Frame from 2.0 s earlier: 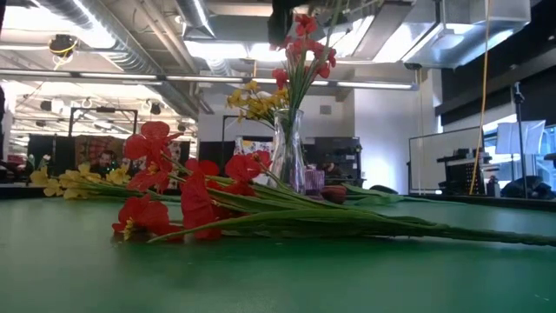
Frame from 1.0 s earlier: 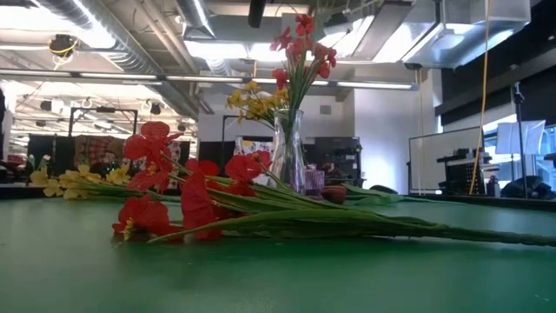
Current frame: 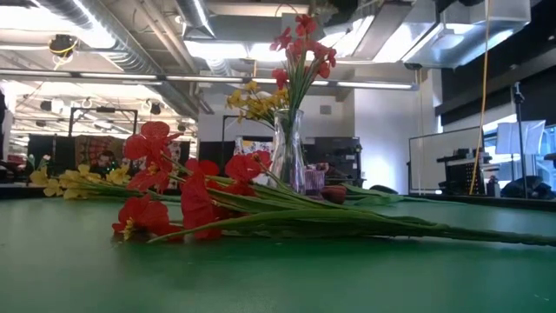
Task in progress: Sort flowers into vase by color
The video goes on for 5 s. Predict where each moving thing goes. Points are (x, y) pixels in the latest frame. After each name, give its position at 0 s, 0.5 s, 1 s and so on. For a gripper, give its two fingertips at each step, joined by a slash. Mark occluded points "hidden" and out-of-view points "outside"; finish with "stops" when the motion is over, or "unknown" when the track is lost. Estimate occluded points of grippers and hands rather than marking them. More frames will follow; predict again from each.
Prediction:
robot's left gripper: outside outside outside outside outside (239, 42)/(245, 38) (229, 45)/(232, 39) (228, 53)/(231, 46) stops
robot's right gripper: outside outside outside outside (335, 21)/(335, 21) (328, 89)/(328, 89) (308, 108)/(308, 108) (299, 124)/(299, 124) (312, 121)/(312, 121) (309, 126)/(309, 126) (305, 141)/(305, 141)

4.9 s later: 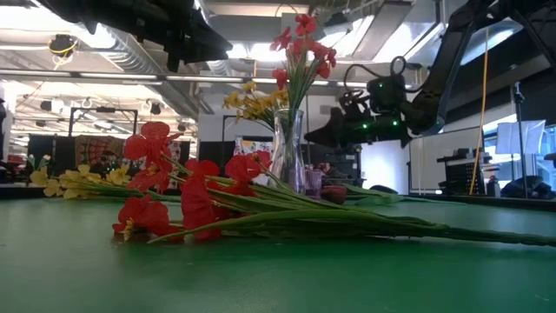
robot's right gripper: (305, 138)/(305, 138) (300, 153)/(300, 153) (298, 158)/(298, 158) (297, 158)/(300, 162) (295, 155)/(300, 162) (298, 155)/(304, 161) (318, 136)/(324, 143) (375, 165)/(374, 165) (404, 191)/(401, 186) (403, 207)/(402, 205) (399, 201)/(399, 201)

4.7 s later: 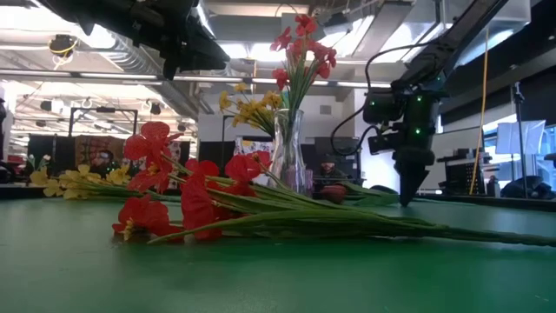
dark red tulip: (375, 197) hidden hidden hidden hidden hidden (297, 13) (298, 36) (307, 55) (318, 70) (318, 68)
robot's left gripper: (225, 65)/(228, 59) (225, 66)/(228, 59) (224, 68)/(227, 62) (224, 68)/(227, 62) (221, 74)/(225, 68) stops
robot's right gripper: (403, 204)/(402, 204) (390, 192)/(390, 193) (374, 124)/(374, 124) outside outside outside outside (293, 19)/(293, 22) (299, 17)/(300, 30) outside/(323, 10) outside

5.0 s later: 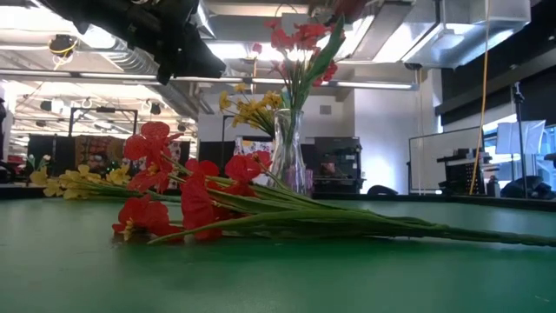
large red poppy bunch: (265, 205) (265, 205) (265, 205) (267, 205) (271, 201) (275, 197) hidden hidden hidden hidden hidden
robot's left gripper: (220, 75)/(224, 68) (220, 75)/(224, 69) (219, 76)/(224, 69) (218, 79)/(222, 73) (217, 80)/(221, 74) (217, 80)/(221, 73) (217, 80)/(221, 73) (232, 40)/(233, 28) outside outside outside
robot's right gripper: outside (452, 1)/(416, 43) (465, 132)/(424, 173) (441, 233)/(404, 232) (435, 245)/(417, 234) (404, 202)/(403, 201) outside outside outside outside outside

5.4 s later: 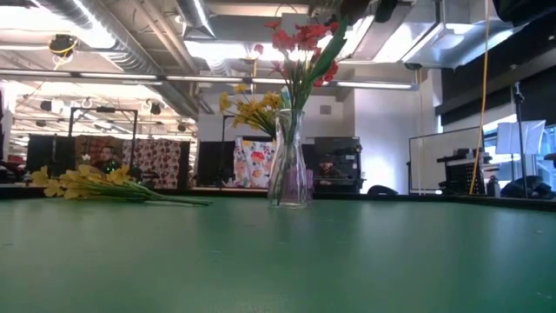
large red poppy bunch: hidden hidden hidden (281, 4) (286, 18) (292, 32) (295, 47) (298, 59) (300, 66) stops
robot's left gripper: outside outside outside (278, 3)/(278, 2) (285, 32)/(285, 32) (287, 52)/(289, 49) (285, 52)/(295, 43) (264, 61)/(278, 50) (193, 72)/(207, 78) (167, 142)/(185, 145) (145, 170)/(163, 167)

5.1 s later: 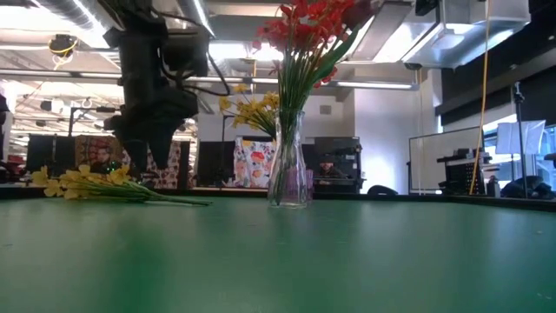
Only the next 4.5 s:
robot's left gripper: (143, 170)/(160, 167) (146, 170)/(170, 168) (143, 171)/(171, 168) (140, 191)/(168, 190) (142, 198)/(163, 198) (176, 194)/(182, 193) (188, 187)/(188, 187) (197, 158)/(197, 158) (184, 187)/(193, 185) (186, 199)/(199, 196)

